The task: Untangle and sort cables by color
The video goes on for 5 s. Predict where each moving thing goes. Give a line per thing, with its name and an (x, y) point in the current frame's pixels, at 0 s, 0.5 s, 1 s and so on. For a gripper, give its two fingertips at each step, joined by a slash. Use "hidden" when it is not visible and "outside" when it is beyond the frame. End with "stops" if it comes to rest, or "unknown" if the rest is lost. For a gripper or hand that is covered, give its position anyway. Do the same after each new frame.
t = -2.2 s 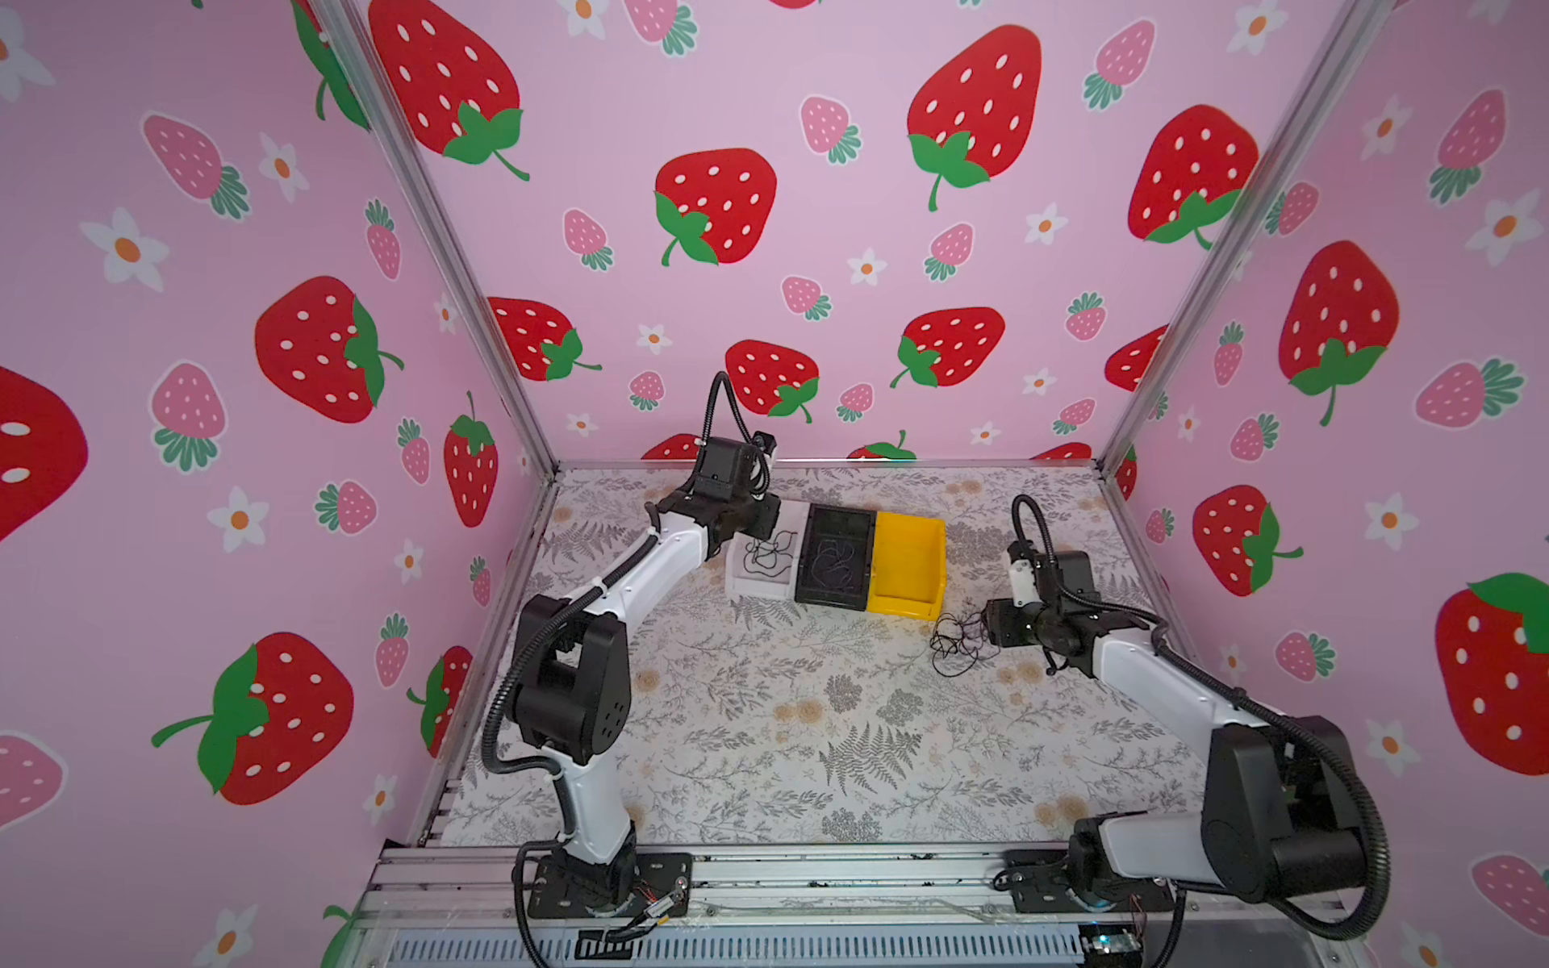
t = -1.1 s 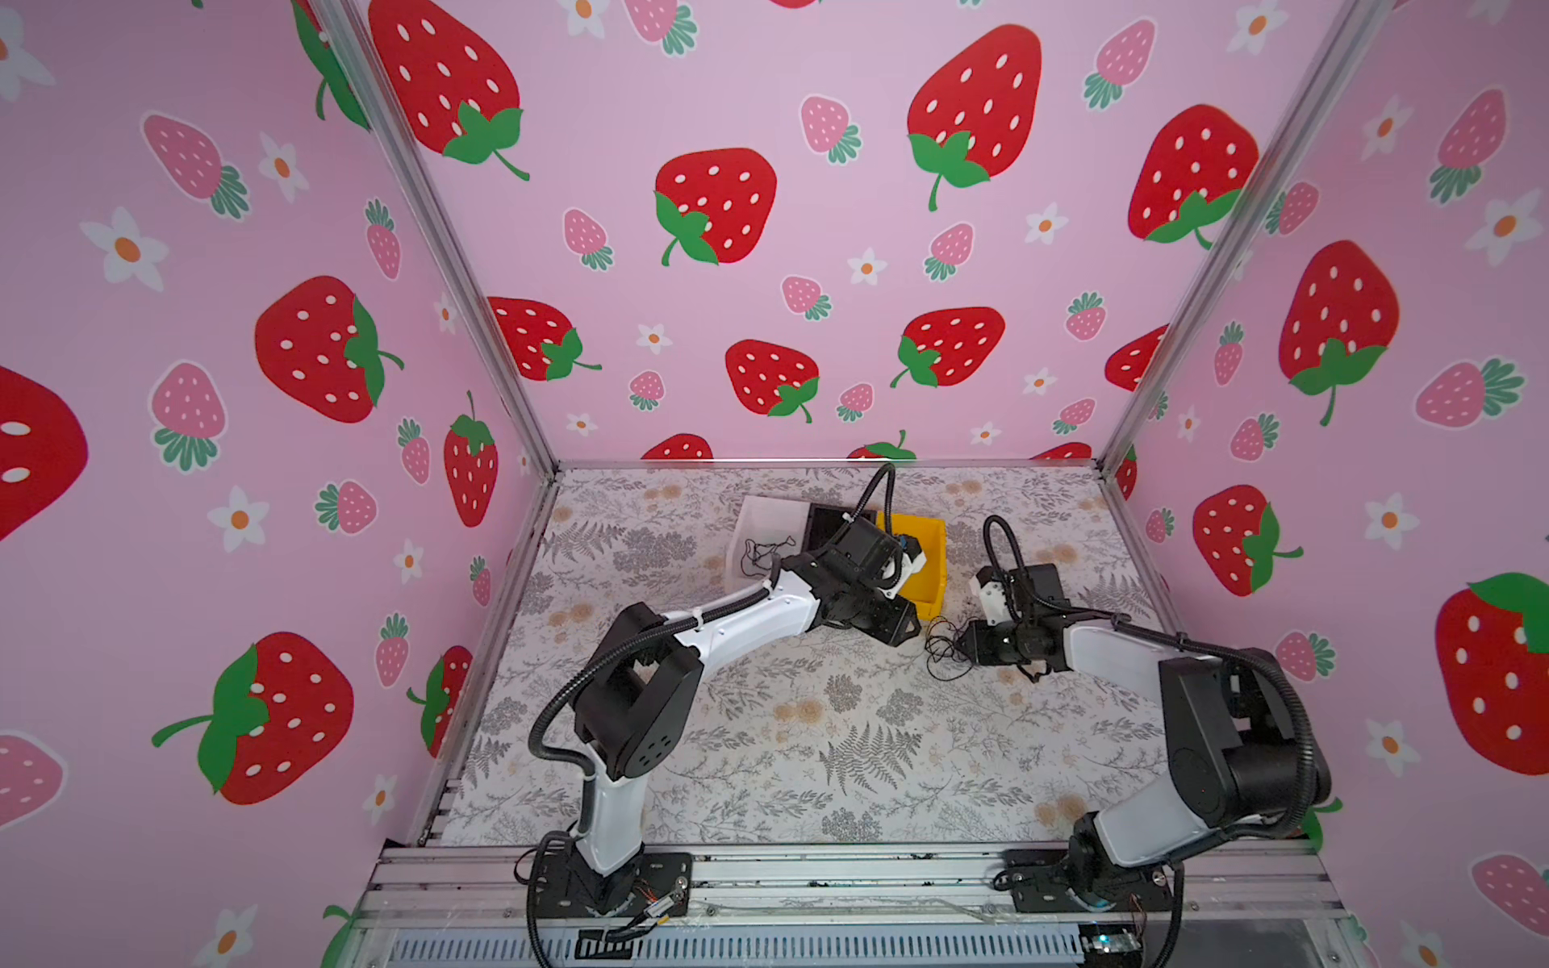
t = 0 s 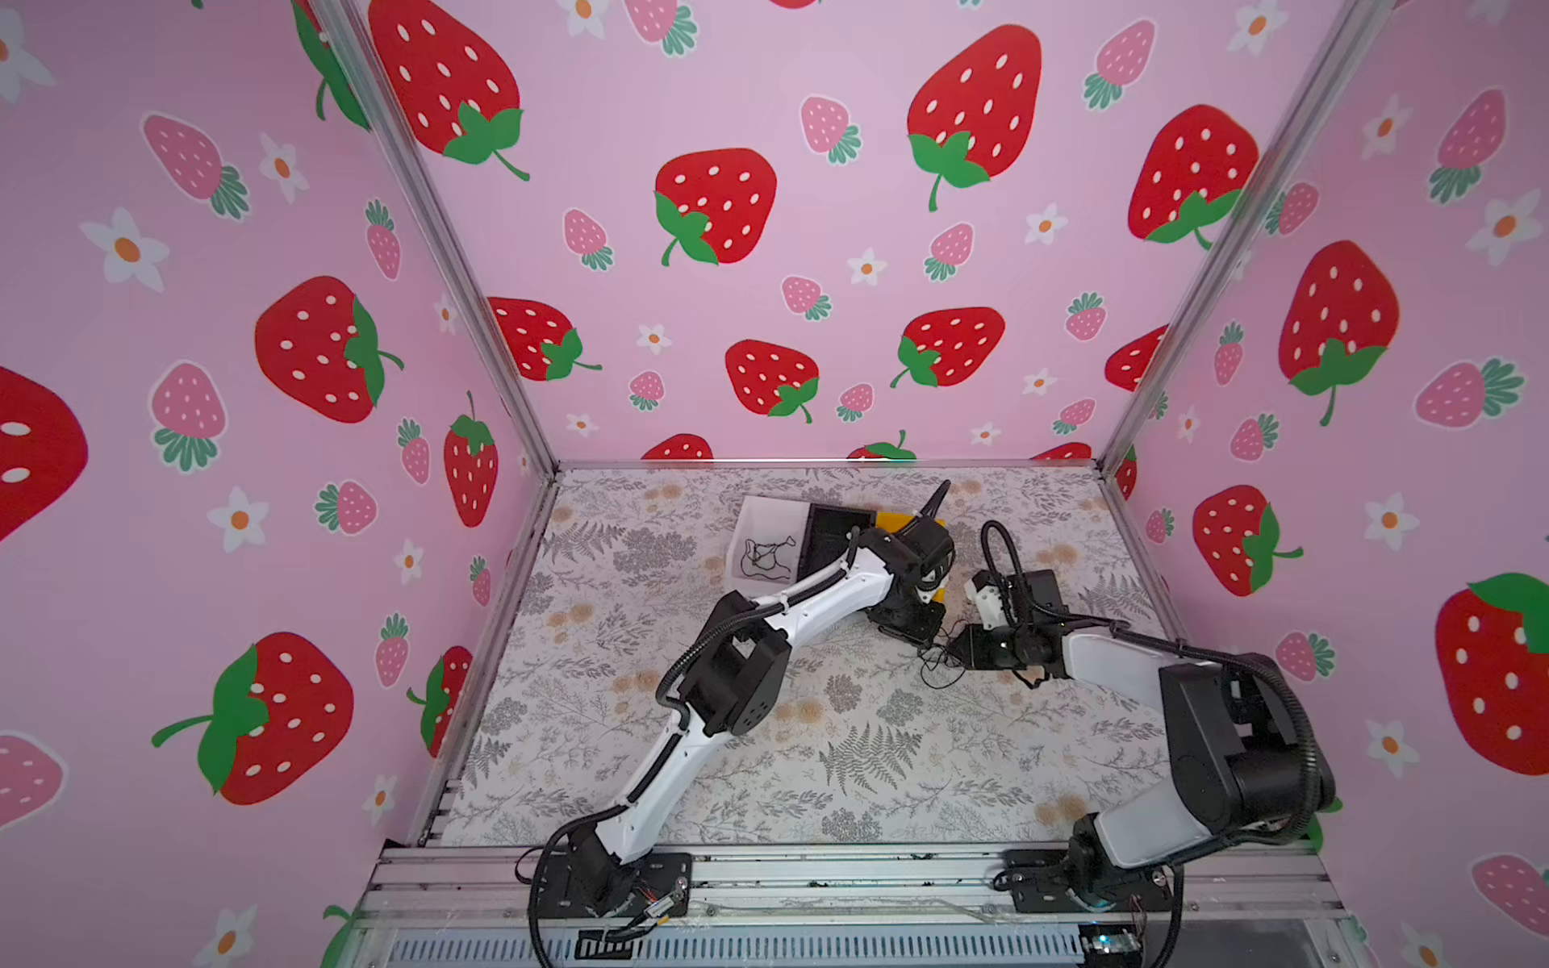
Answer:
black cable: (941, 661) (937, 661) (913, 641) (900, 635) (894, 636) (910, 640) (957, 647) (958, 635) (956, 629) stops
thin blue cable: (949, 649) (946, 649) (946, 644) (953, 644) (958, 640) (961, 640) (969, 636) (973, 620) (973, 612) stops
thin dark cable: (946, 651) (944, 651) (942, 645) (946, 644) (951, 640) (954, 640) (965, 639) (971, 625) (971, 617) stops
robot's left gripper: (916, 638)/(933, 646) (917, 646)/(918, 646) (882, 614)/(883, 614) (849, 607)/(849, 608) (836, 623)/(837, 624) (839, 632)/(842, 633) (864, 619)/(878, 630) (925, 623)/(937, 644) (949, 611)/(957, 634) (960, 596)/(969, 619) (966, 595)/(968, 600)
robot's right gripper: (949, 649)/(954, 649) (951, 648)/(957, 649) (963, 641)/(969, 642) (972, 642)/(977, 643) (985, 631)/(989, 632) (982, 632)/(986, 632) (980, 629)/(983, 630) (979, 578)/(980, 578) stops

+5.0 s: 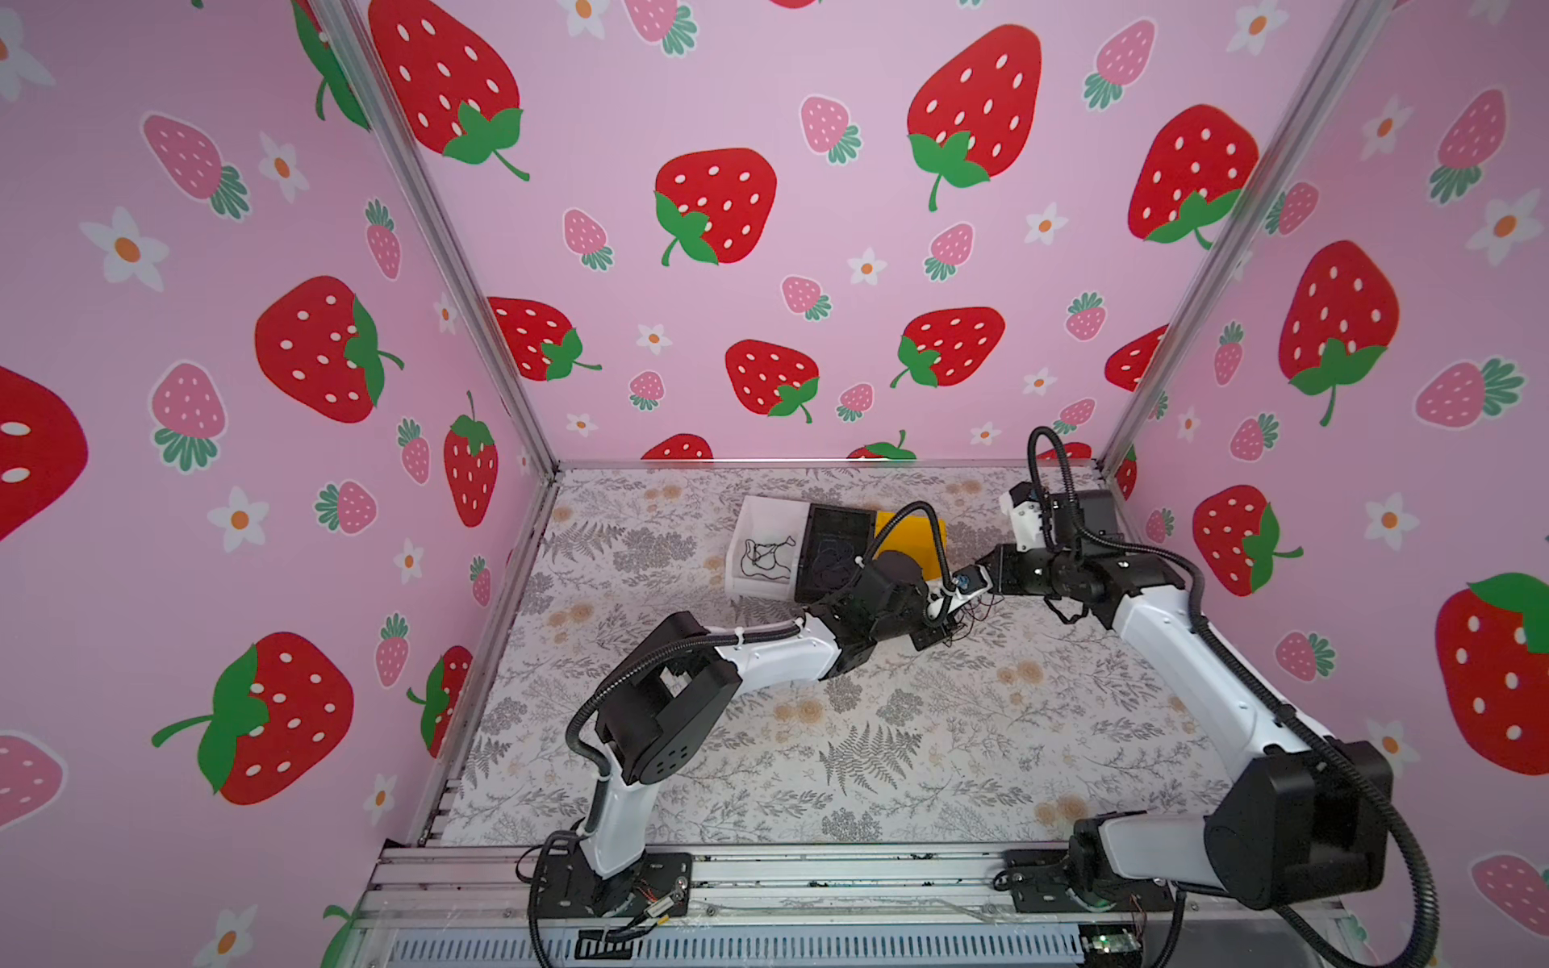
black cable: (959, 622) (963, 617) (963, 614) (959, 612) (956, 613) (956, 615) (960, 617) (943, 615) (916, 613) (894, 604) (876, 601)
thin blue cable: (975, 605) (980, 603) (980, 598) (975, 594) (971, 593) (971, 593) (977, 590) (987, 592) (996, 597) (1016, 610) (1030, 615)
thin dark cable: (973, 610) (976, 608) (975, 603) (971, 599) (968, 598) (968, 598) (975, 596) (981, 596) (987, 598) (1004, 608) (1016, 613)
robot's left gripper: (966, 595)/(968, 600) (967, 582)/(974, 600) (971, 578)/(980, 595) (952, 585)/(965, 607) (952, 587)/(960, 598) (957, 585)/(966, 600) (964, 590)/(964, 591) (911, 592)/(911, 592) (868, 584)/(868, 585) (804, 571)/(804, 571) (778, 580)/(779, 581)
robot's right gripper: (974, 567)/(974, 567) (974, 561)/(974, 561) (977, 560)/(977, 560) (970, 552)/(970, 552) (967, 552)/(968, 552) (966, 552)/(966, 552) (967, 550)/(967, 550) (1003, 549)/(1003, 549) (1023, 575)/(1023, 575) (1041, 599)/(1041, 599) (1062, 619)/(1062, 619)

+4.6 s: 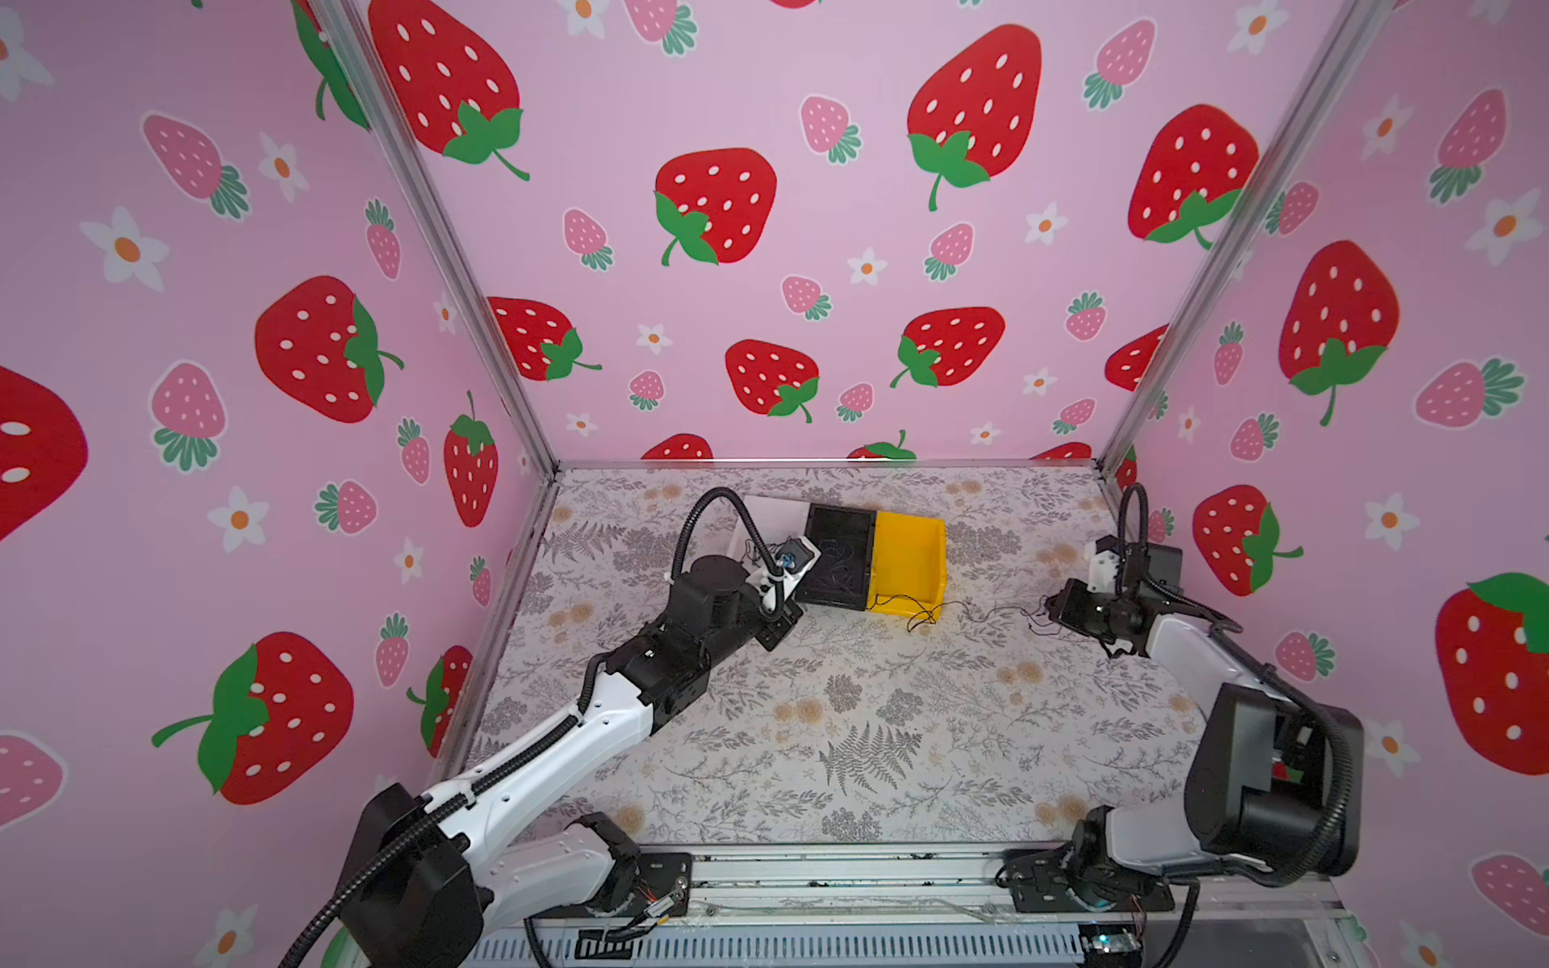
black cable: (888, 603) (873, 600) (859, 598) (843, 596) (824, 593) (807, 590) (779, 587) (745, 583) (686, 578) (684, 589) (717, 534)
thin blue cable: (1021, 612) (1032, 616) (1042, 619) (1042, 618) (1044, 612) (1048, 609) (1050, 610) (1052, 610) (1067, 603) (1056, 601) (1001, 619)
thin dark cable: (1009, 610) (1017, 613) (1025, 617) (1025, 615) (1027, 611) (1031, 607) (1033, 607) (1035, 607) (1055, 601) (1047, 599) (993, 616)
robot's left gripper: (799, 574)/(799, 574) (771, 577)/(772, 577) (746, 576)/(746, 576) (718, 572)/(718, 573) (688, 569)/(689, 569) (678, 573)/(679, 573) (659, 572)/(660, 572) (643, 570)/(643, 570) (628, 567)/(629, 567) (655, 547)/(655, 547) (693, 475)/(693, 475)
robot's right gripper: (1048, 603)/(1048, 603) (1068, 622)/(1069, 622) (1085, 617)/(1085, 617) (1088, 615)/(1088, 616) (1096, 608)/(1096, 608) (1098, 607)/(1098, 608) (1104, 608)/(1104, 608) (1112, 609)/(1113, 609) (1123, 606)/(1123, 607) (1079, 587)/(1079, 587) (1014, 620)/(1014, 620)

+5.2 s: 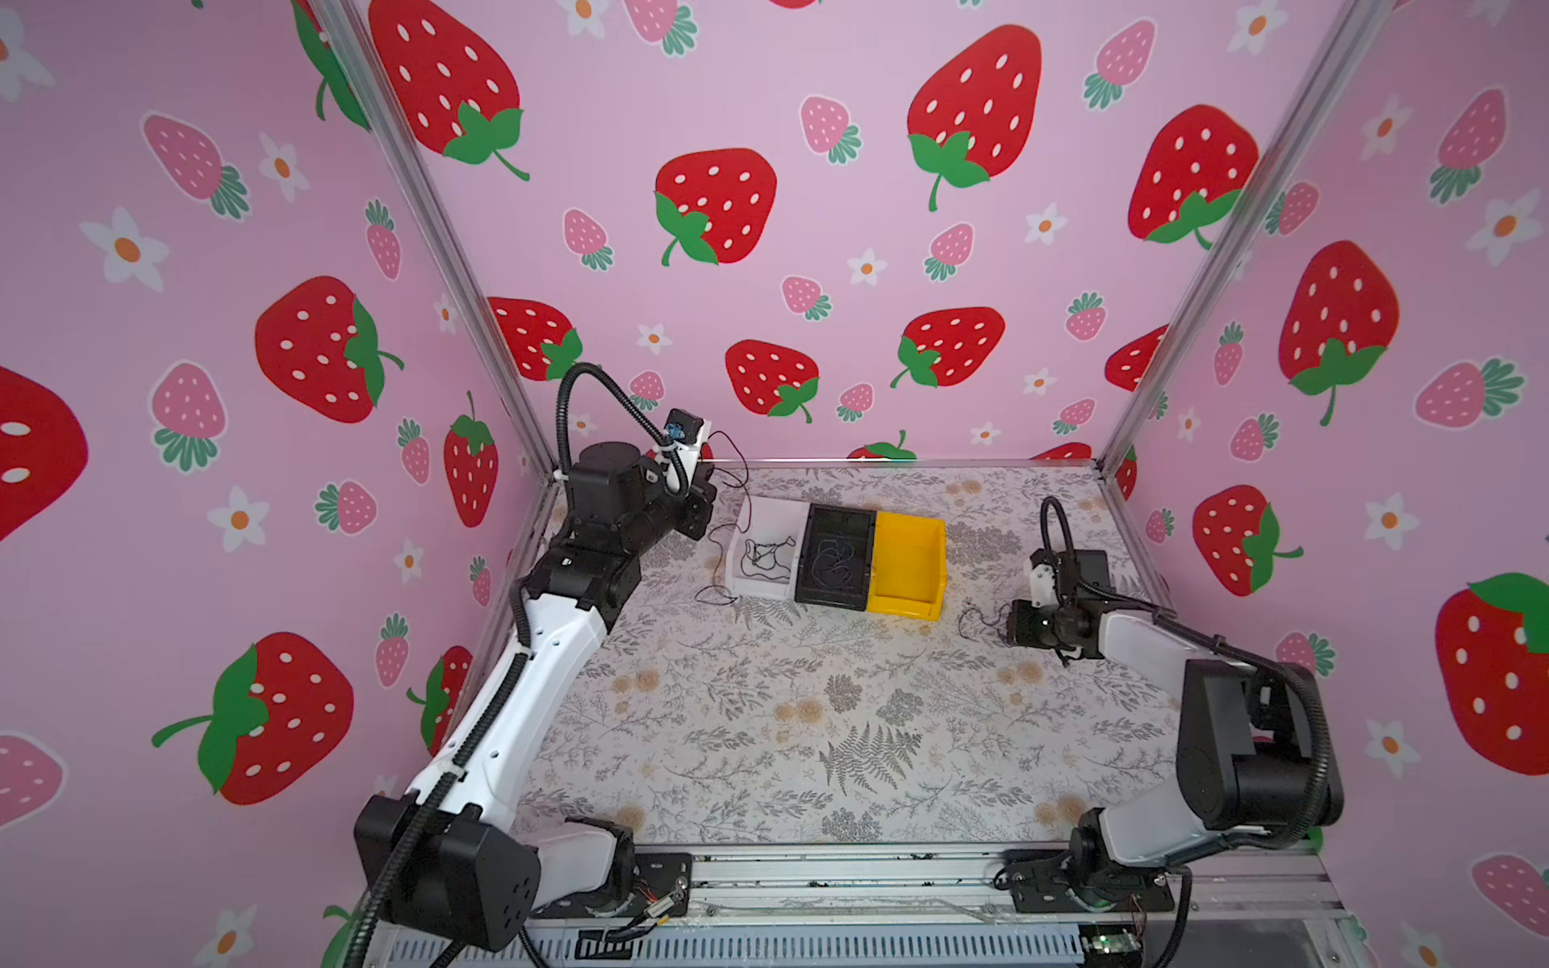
black cable: (728, 515) (750, 479) (760, 476) (769, 490) (763, 533) (763, 545) (764, 548) (765, 551) (765, 552) (765, 552) hidden
thin blue cable: (983, 624) (977, 624) (976, 624) (975, 624) (975, 624) (972, 609) (968, 590) (964, 570) (900, 553) (845, 552) (856, 574)
thin dark cable: (975, 622) (973, 622) (971, 622) (971, 622) (971, 622) (967, 608) (963, 590) (959, 572) (895, 558) (840, 559) (849, 582)
robot's left gripper: (709, 466)/(709, 466) (729, 436)/(729, 436) (744, 443)/(744, 443) (756, 451)/(756, 451) (752, 510)/(752, 511) (743, 523)/(760, 530) (709, 487)/(756, 501) (708, 517)/(753, 532) (715, 522)/(758, 539) (794, 553)/(824, 591) (833, 559)/(860, 598)
robot's right gripper: (1008, 625)/(1008, 626) (1000, 628)/(1000, 628) (996, 631)/(997, 631) (996, 631)/(996, 631) (997, 629)/(997, 629) (1002, 617)/(1002, 617) (1005, 610)/(1005, 610) (984, 571)/(984, 571) (882, 512)/(882, 511) (857, 522)/(857, 522) (867, 563)/(867, 563)

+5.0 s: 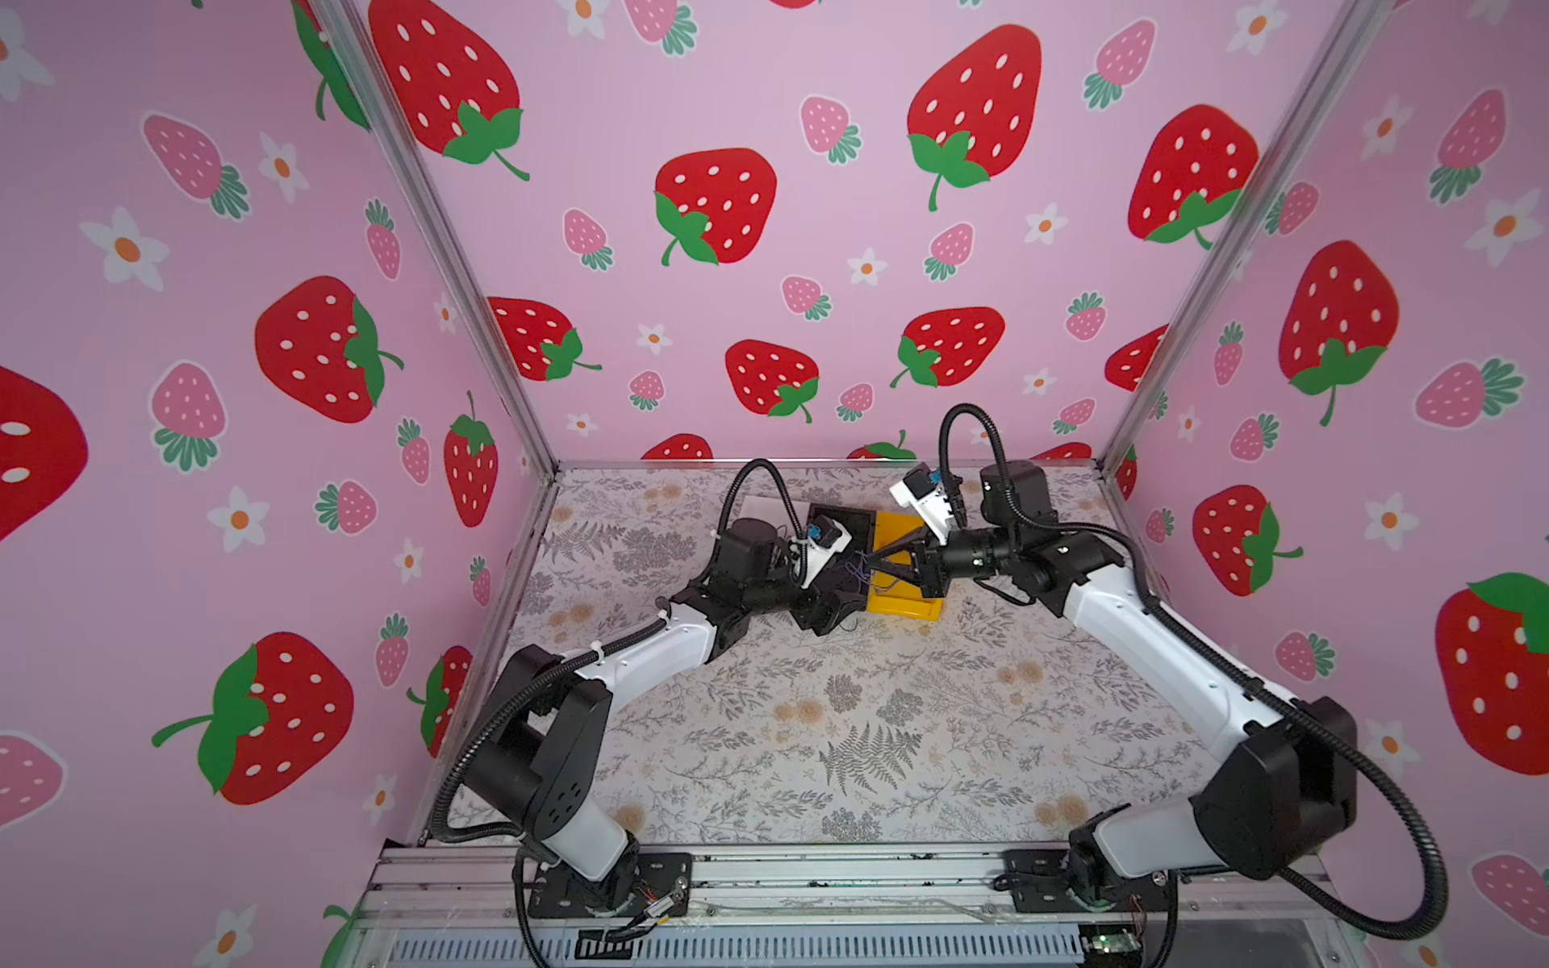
thin blue cable: (857, 576) (859, 578) (855, 569) (853, 584) (859, 632) (857, 641) (857, 648) (854, 646) (856, 643) (883, 598) (911, 574)
thin dark cable: (849, 583) (849, 588) (828, 594) (808, 612) (808, 655) (815, 659) (825, 658) (828, 656) (824, 653) (803, 648) (801, 643)
robot's left gripper: (836, 560)/(862, 598) (862, 569)/(862, 569) (831, 563)/(831, 564) (816, 580)/(816, 580) (823, 621)/(823, 621) (839, 623)/(839, 623) (847, 619)/(847, 619) (850, 612)/(850, 612) (849, 608)/(849, 608) (815, 618)/(815, 618) (808, 615)/(809, 615)
robot's right gripper: (868, 563)/(868, 563) (869, 571)/(870, 571) (891, 547)/(895, 543) (902, 581)/(907, 577) (905, 617)/(919, 610) (878, 643)/(891, 631) (868, 640)/(877, 627) (857, 641)/(863, 632) (857, 635)/(858, 634) (901, 572)/(902, 572) (941, 559)/(941, 558)

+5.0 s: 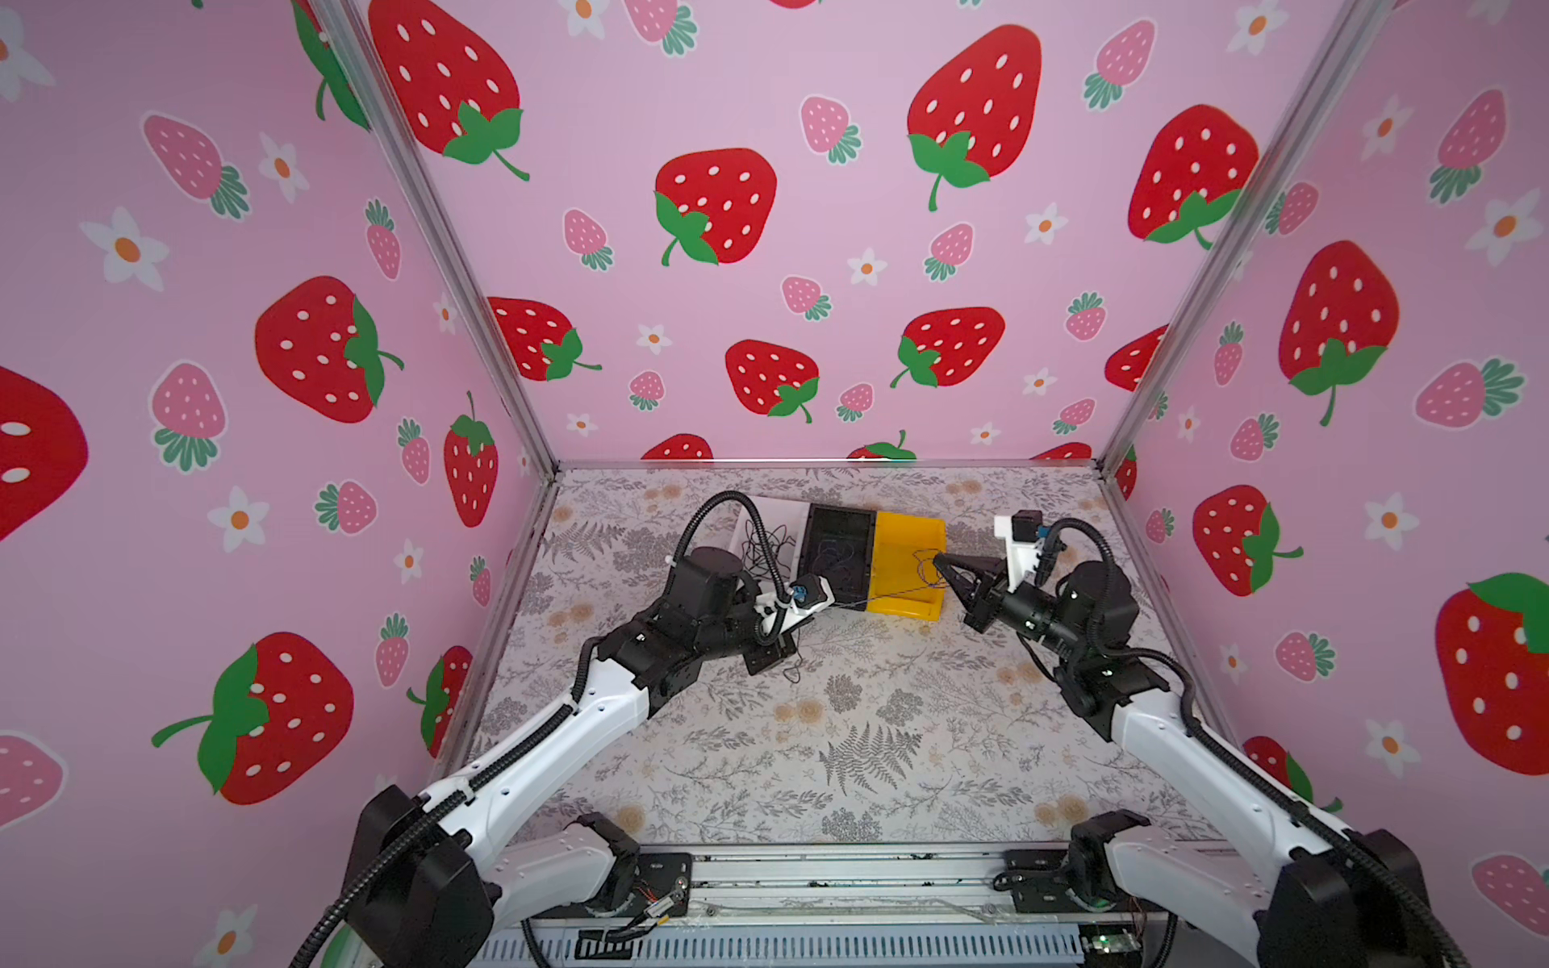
thin blue cable: (910, 574) (920, 588) (886, 621) (852, 653) (874, 620) (879, 607) (879, 607) (875, 598) (899, 580) (924, 573) (930, 591)
thin dark cable: (801, 644) (799, 639) (801, 647) (804, 656) (833, 610) (862, 590) (862, 590) (846, 571) (836, 541) (821, 535) (794, 573)
robot's left gripper: (808, 615)/(809, 615) (803, 611)/(804, 612) (796, 622)/(796, 622) (815, 612)/(815, 612) (846, 560)/(846, 560) (881, 546)/(881, 547) (880, 543)/(880, 544) (862, 525)/(862, 525) (813, 493)/(814, 493) (770, 491)/(770, 492) (745, 503)/(745, 504)
robot's right gripper: (939, 557)/(939, 557) (957, 568)/(959, 567) (974, 610)/(977, 609) (915, 649)/(934, 642) (896, 646)/(916, 631) (886, 615)/(905, 596) (878, 610)/(888, 595) (885, 610)/(886, 610) (918, 595)/(919, 594) (983, 581)/(984, 581) (1018, 576)/(1019, 576)

